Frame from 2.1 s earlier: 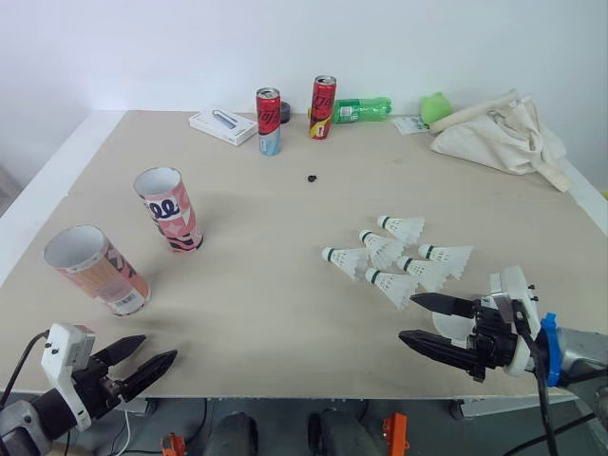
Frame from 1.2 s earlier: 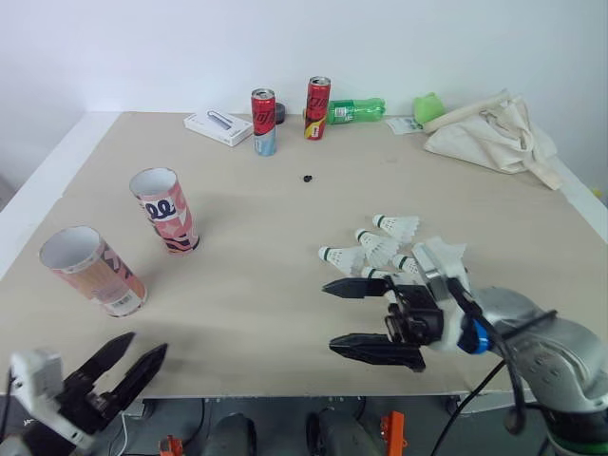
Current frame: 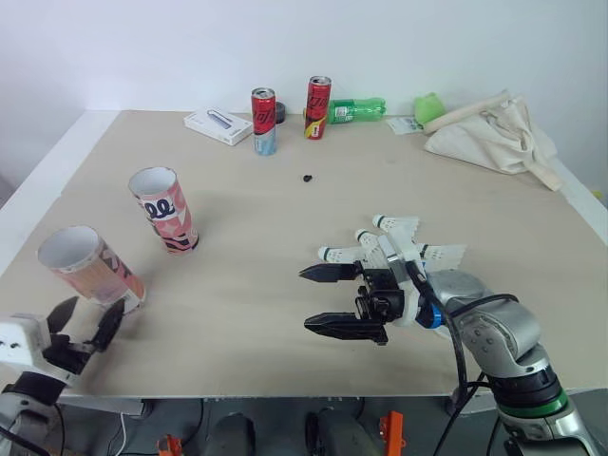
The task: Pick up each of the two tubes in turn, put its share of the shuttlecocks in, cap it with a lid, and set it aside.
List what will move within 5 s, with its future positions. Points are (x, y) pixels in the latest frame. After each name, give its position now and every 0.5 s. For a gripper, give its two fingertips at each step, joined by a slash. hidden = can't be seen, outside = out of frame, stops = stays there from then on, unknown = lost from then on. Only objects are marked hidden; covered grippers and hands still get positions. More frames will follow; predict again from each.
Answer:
orange and pink tube: (100, 272) (95, 262) (92, 259) (103, 262) (115, 264) (132, 266) (174, 268) (216, 269) (250, 270) stops
left gripper: (78, 296)/(124, 298) (82, 269)/(129, 272) (80, 264)/(124, 265) (90, 264)/(134, 272) (101, 263)/(143, 279) (118, 263)/(157, 286) (162, 260)/(190, 291) (206, 258)/(223, 295) (242, 257)/(250, 300) stops
right gripper: (298, 274)/(304, 324) (301, 271)/(304, 318) (302, 273)/(303, 320) (304, 272)/(305, 319) (306, 271)/(308, 317) (314, 272)/(315, 317) (347, 281)/(339, 319) (379, 291)/(363, 321) (405, 297)/(381, 320) (403, 290)/(377, 303) (392, 290)/(384, 293)

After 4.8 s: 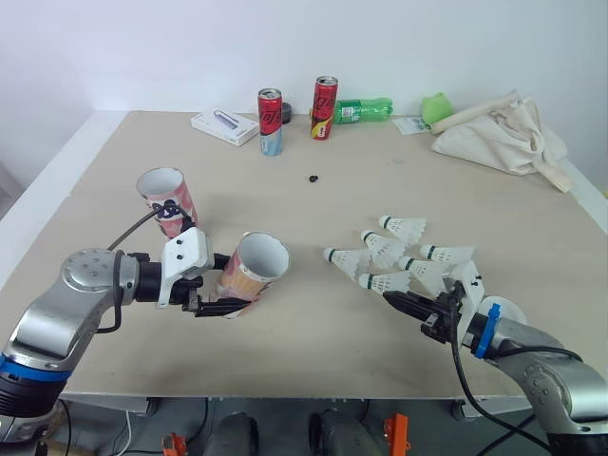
orange and pink tube: (252, 273) (252, 273) (255, 272) (258, 272) (267, 275) (268, 275) (268, 276) (265, 276) (259, 277) stops
white shuttlecock: (386, 283) (390, 278) (340, 263) (290, 247) (278, 255) hidden hidden hidden hidden hidden hidden
white shuttlecock: (346, 260) (347, 263) (345, 262) (343, 261) (343, 260) (343, 260) (343, 260) (343, 258) (348, 230) (328, 205) (295, 227)
left gripper: (244, 260)/(253, 302) (244, 260)/(253, 302) (247, 260)/(255, 302) (249, 260)/(258, 301) (257, 262)/(265, 303) (258, 263)/(267, 303) (258, 265)/(267, 305) (256, 265)/(264, 305) (250, 265)/(258, 306) stops
right gripper: (391, 292)/(382, 294) (392, 287)/(388, 290) (348, 268)/(343, 276) (303, 249)/(299, 263) (305, 217)/(312, 267) (374, 278)/(363, 317) (351, 269)/(333, 297) (335, 266)/(324, 271) (342, 240)/(335, 244) (326, 219)/(322, 224) (299, 237)/(295, 246)

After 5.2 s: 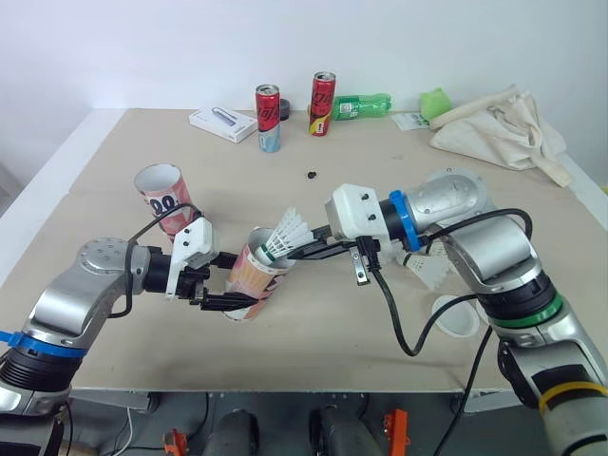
orange and pink tube: (260, 273) (264, 271) (268, 277) (269, 279) (270, 279) (270, 278) (270, 278) (271, 276) (272, 273) stops
white shuttlecock: (284, 240) (275, 255) (278, 261) (280, 263) (280, 263) (280, 262) (280, 261) (282, 260) hidden hidden hidden
white shuttlecock: (425, 272) (425, 272) (425, 272) (425, 272) (427, 270) (430, 265) (434, 256) (405, 217) (336, 219) (308, 234) (301, 240)
white shuttlecock: (447, 257) (447, 257) (447, 257) (447, 257) (450, 257) (452, 249) (450, 229) (449, 228) hidden (448, 229) (448, 229)
left gripper: (251, 261)/(259, 301) (256, 259)/(263, 298) (259, 266)/(267, 306) (261, 268)/(269, 307) (261, 267)/(269, 307) (261, 267)/(270, 307) (261, 266)/(270, 306) (262, 264)/(271, 304) (264, 261)/(272, 300) stops
right gripper: (290, 248)/(286, 257) (327, 205)/(331, 244) (441, 276)/(427, 301) (453, 277)/(436, 296) (445, 276)/(428, 289) (437, 273)/(424, 281) (438, 269)/(432, 273) (410, 234)/(405, 239) (347, 235)/(343, 240) (324, 243)/(320, 250) (315, 244)/(312, 252)

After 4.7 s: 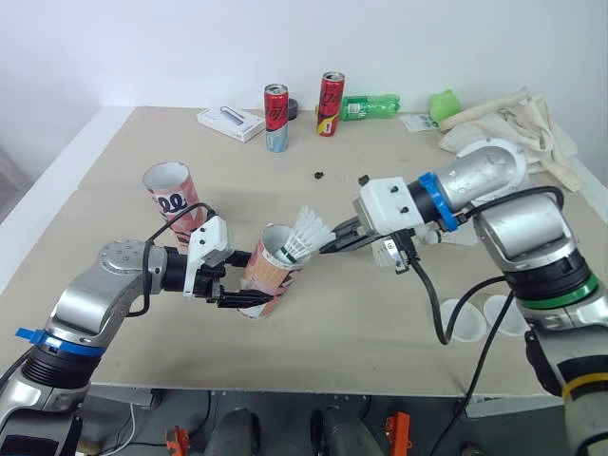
orange and pink tube: (274, 271) (276, 271) (278, 272) (280, 272) (279, 272) (280, 271) (289, 268) (304, 269) (311, 272) stops
white shuttlecock: (304, 237) (299, 242) (294, 246) (290, 251) hidden (290, 253) (294, 249) (306, 252) (312, 255) stops
left gripper: (266, 259)/(275, 297) (268, 260)/(277, 298) (271, 261)/(279, 299) (272, 261)/(280, 299) (272, 260)/(279, 298) (272, 260)/(280, 298) (281, 259)/(292, 297) (297, 261)/(309, 298) (304, 263)/(315, 300) stops
right gripper: (322, 244)/(318, 252) (310, 244)/(308, 252) (298, 245)/(299, 252) (284, 248)/(287, 254) (273, 271)/(275, 276) (287, 243)/(290, 249) (360, 222)/(362, 228) (434, 238)/(433, 264) (454, 263)/(453, 302) (455, 284)/(455, 322) (450, 297)/(448, 304)

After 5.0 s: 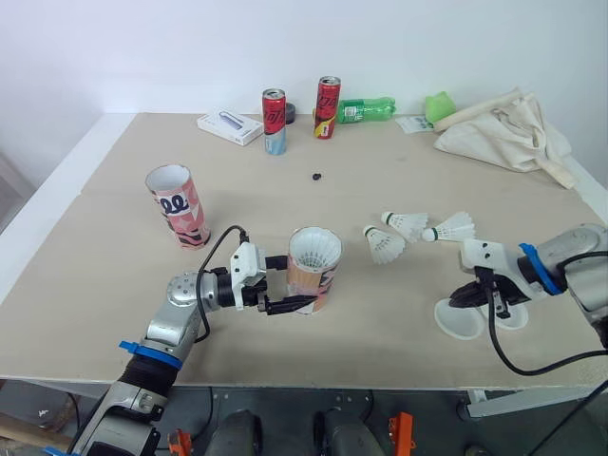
white round lid: (459, 318) (427, 271) (361, 238) (337, 236) (324, 240) (317, 243) stops
right gripper: (450, 297)/(448, 304) (418, 246)/(416, 253) (344, 214)/(346, 222) (317, 215)/(320, 222) (302, 224)/(304, 231) (293, 229)/(296, 236) (289, 223)/(298, 241) (292, 205)/(308, 236) (311, 213)/(319, 230) (326, 231)/(329, 237) (354, 205)/(355, 212)

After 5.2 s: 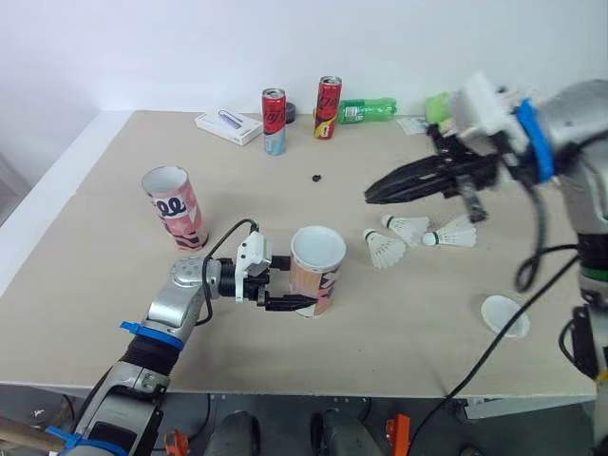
orange and pink tube: (316, 271) (313, 270) (314, 274) (325, 261) (335, 249) (346, 237) (563, 232) (591, 256) stops
white round lid: (318, 247) (314, 245) (316, 251) (329, 236) (342, 221) (354, 206) hidden hidden hidden hidden hidden
left gripper: (310, 263)/(318, 301) (307, 261)/(314, 301) (295, 275)/(300, 317) (280, 269)/(287, 313) (265, 263)/(273, 310) (251, 257)/(259, 306) (273, 259)/(279, 307) (278, 265)/(283, 313) (276, 266)/(282, 313) (274, 261)/(279, 308) (276, 258)/(282, 305)
right gripper: (365, 195)/(366, 201) (380, 285)/(380, 291) (371, 278)/(365, 320) (364, 265)/(354, 301) (357, 251)/(343, 283) (350, 237)/(332, 264) outside (599, 242)/(577, 251) (601, 244)/(579, 253) (600, 252)/(560, 264) (600, 254)/(556, 267)

